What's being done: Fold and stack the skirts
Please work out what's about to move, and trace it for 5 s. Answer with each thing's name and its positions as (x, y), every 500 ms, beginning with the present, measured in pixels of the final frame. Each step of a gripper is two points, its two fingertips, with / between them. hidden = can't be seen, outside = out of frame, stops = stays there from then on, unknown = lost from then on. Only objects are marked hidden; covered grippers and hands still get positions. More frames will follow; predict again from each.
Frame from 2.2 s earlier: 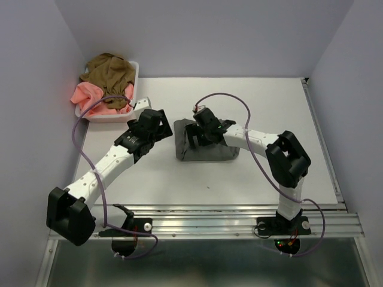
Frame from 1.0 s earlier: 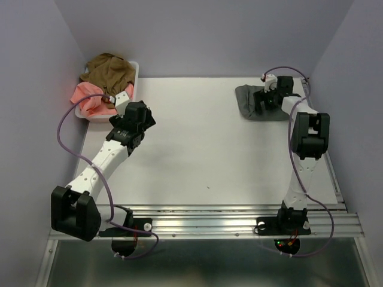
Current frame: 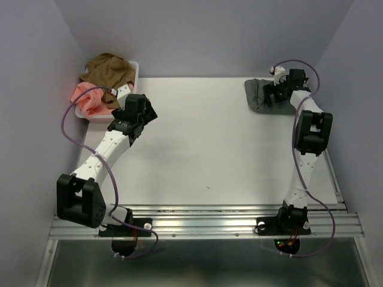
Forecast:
pink pleated skirt: (101, 99) (101, 99) (101, 99) (102, 99) (103, 96) (100, 79) (140, 78) (202, 113) (228, 149) stops
crumpled brown skirt: (111, 77) (111, 77) (111, 77) (111, 77) (111, 76) (113, 76) (114, 79) (115, 83) stops
robot's left gripper: (131, 122)/(149, 113) (127, 113)/(145, 103) (90, 103)/(105, 90) (78, 98)/(93, 88) (91, 89)/(91, 89) (63, 23)/(63, 23) outside (173, 2)/(173, 2) (165, 105)/(182, 99) (165, 133)/(183, 130) (165, 152)/(183, 152)
robot's right gripper: (265, 101)/(280, 94) (276, 67)/(298, 68) (255, 126)/(273, 133) (255, 127)/(274, 133) (254, 127)/(273, 133) (254, 126)/(274, 131) (259, 124)/(278, 129) (262, 123)/(282, 129) (266, 129)/(286, 136) (229, 151)/(248, 150) (201, 165)/(222, 163)

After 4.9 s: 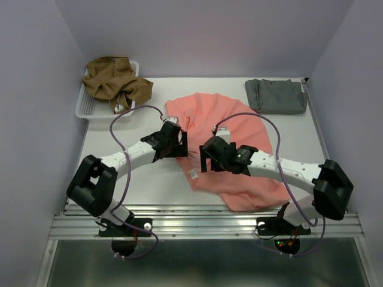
pink pleated skirt: (229, 149) (229, 149) (230, 148) (229, 148) (214, 136) (200, 108) (199, 108) (212, 97) (217, 102) (215, 133) (214, 117)
robot's left gripper: (166, 152)/(185, 152) (164, 148)/(183, 147) (166, 140)/(184, 137) (170, 138)/(176, 136) (172, 118)/(172, 118) (153, 28)/(153, 28) (155, 65)/(155, 65) (176, 50)/(176, 50) (176, 67)/(176, 67) (172, 143)/(172, 143) (174, 111)/(174, 111)
robot's right gripper: (203, 165)/(224, 163) (200, 165)/(221, 163) (213, 176)/(233, 174) (231, 181)/(242, 182) (237, 152)/(237, 152) (246, 63)/(247, 63) (252, 76)/(253, 76) (257, 70)/(258, 70) (263, 79)/(265, 79) (248, 153)/(249, 153) (255, 122)/(256, 123)

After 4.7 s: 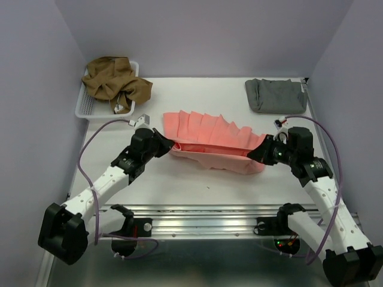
pink pleated skirt: (214, 142) (214, 100) (217, 69) (202, 133) (202, 133) (202, 133) (202, 138) (203, 142) (203, 142) (207, 147) (209, 149)
robot's left gripper: (171, 142)/(171, 142) (170, 59)/(170, 59) (167, 70)/(167, 70) (160, 141)/(178, 136) (165, 129)/(183, 124) (169, 149)/(186, 144) (168, 157)/(184, 151) (169, 156)/(187, 151) (171, 174)/(188, 170) (174, 189)/(192, 186) (160, 151)/(179, 145)
robot's right gripper: (249, 155)/(250, 155) (254, 69)/(256, 70) (250, 71)/(251, 71) (255, 127)/(273, 124) (225, 140)/(238, 138) (207, 165)/(222, 163) (222, 172)/(240, 174) (223, 159)/(241, 159) (218, 177)/(235, 177) (225, 184)/(243, 186) (223, 166)/(241, 164)

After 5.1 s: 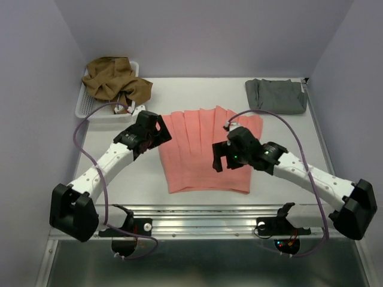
pink pleated skirt: (209, 149) (209, 149) (209, 149) (208, 149) (206, 152) (213, 151) (218, 152) (223, 154) (227, 155) stops
robot's left gripper: (151, 144)/(169, 137) (147, 139)/(161, 132) (158, 134)/(159, 134) (156, 135)/(156, 135) (149, 122)/(149, 122) (172, 100)/(172, 100) (210, 103)/(210, 103) (230, 98)/(230, 98) (241, 109)/(241, 109) (246, 115)/(246, 115) (248, 122)/(248, 122)
robot's right gripper: (212, 167)/(230, 161) (162, 193)/(175, 176) (166, 192)/(174, 181) (174, 186)/(174, 186) (169, 180)/(169, 180) (180, 171)/(180, 171) (199, 170)/(199, 170) (214, 169)/(214, 169) (226, 174)/(226, 174) (236, 177)/(236, 177) (235, 182)/(235, 182)

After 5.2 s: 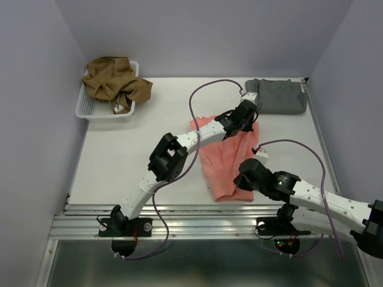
pink pleated skirt: (229, 155) (231, 158) (232, 159) (232, 159) (233, 159) (233, 159) (233, 158) (234, 158) (223, 146) (207, 134) (204, 132)
robot's left gripper: (250, 124)/(250, 124) (252, 126)/(252, 126) (252, 125)/(261, 128) (248, 113)/(267, 118) (213, 105)/(233, 106) (216, 118)/(234, 121) (217, 119)/(235, 122) (219, 137)/(235, 142) (206, 132)/(222, 133) (181, 120)/(197, 118) (180, 106)/(198, 104)
robot's right gripper: (233, 183)/(233, 183) (237, 187)/(237, 187) (239, 189)/(250, 193) (236, 170)/(257, 174) (219, 164)/(240, 165) (233, 167)/(252, 172) (229, 158)/(247, 160) (231, 178)/(248, 182) (222, 167)/(239, 171) (214, 147)/(232, 147) (192, 158)/(204, 151)

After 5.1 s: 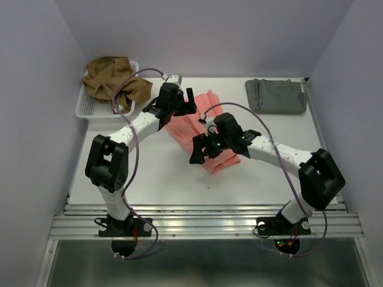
pink pleated skirt: (204, 132) (204, 133) (204, 130) (198, 142) (202, 144) (202, 144) (197, 145) (188, 146) (188, 146) (190, 146) (196, 145)
robot's left gripper: (178, 109)/(196, 107) (175, 117)/(192, 115) (176, 125)/(192, 122) (165, 146)/(178, 141) (164, 127)/(179, 121) (192, 132)/(207, 130) (172, 147)/(187, 144) (161, 142)/(177, 139) (161, 134)/(180, 130) stops
robot's right gripper: (189, 162)/(201, 155) (194, 168)/(207, 165) (202, 165)/(214, 163) (220, 162)/(235, 162) (220, 150)/(234, 149) (219, 151)/(234, 150) (222, 158)/(238, 159) (225, 159)/(242, 161) (221, 155)/(239, 160) (222, 152)/(235, 155) (231, 151)/(235, 151)

